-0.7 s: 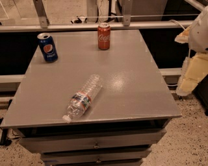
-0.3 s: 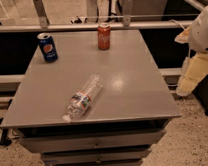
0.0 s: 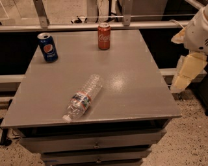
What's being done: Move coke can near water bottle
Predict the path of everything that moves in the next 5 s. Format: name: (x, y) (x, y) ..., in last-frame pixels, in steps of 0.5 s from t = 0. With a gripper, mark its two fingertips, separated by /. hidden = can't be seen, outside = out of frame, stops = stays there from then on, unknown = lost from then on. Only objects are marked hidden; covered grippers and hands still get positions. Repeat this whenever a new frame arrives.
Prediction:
red coke can: (104, 36) (104, 36) (104, 36) (104, 36) (104, 36) (104, 36) (104, 35) (104, 35) (105, 33) (108, 39) (111, 52)
white gripper with yellow fingers: (174, 91)/(172, 40) (159, 78)/(164, 39) (144, 66)/(152, 35) (129, 54)/(137, 30) (114, 41)/(123, 26) (103, 41)/(110, 27) (98, 39)/(104, 29) (97, 37)/(100, 30) (98, 35)/(102, 28) (101, 42)/(105, 33) (104, 56)/(108, 44)

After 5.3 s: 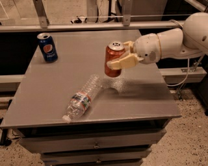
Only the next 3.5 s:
red coke can: (114, 59) (116, 67) (111, 75) (110, 79) (109, 84) (108, 88) stops
white gripper with yellow fingers: (108, 65)/(111, 51) (110, 75)/(113, 59) (105, 84)/(108, 66) (104, 89)/(107, 70) (103, 94)/(106, 74) (105, 104)/(104, 74) (114, 110)/(108, 69) (121, 110)/(114, 66)

